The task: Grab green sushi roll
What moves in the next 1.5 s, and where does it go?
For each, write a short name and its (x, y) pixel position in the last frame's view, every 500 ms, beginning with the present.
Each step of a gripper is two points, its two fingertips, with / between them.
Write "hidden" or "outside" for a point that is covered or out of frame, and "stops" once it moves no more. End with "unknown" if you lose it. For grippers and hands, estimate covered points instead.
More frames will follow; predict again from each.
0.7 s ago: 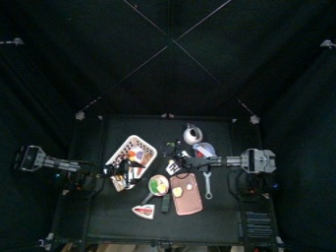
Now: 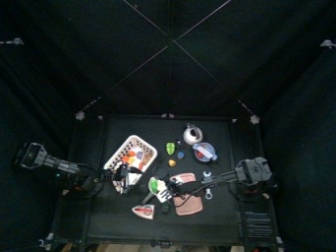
robot's right gripper: (158, 193)/(167, 185) (158, 196)/(168, 190) (159, 201)/(169, 196) (160, 204)/(171, 199)

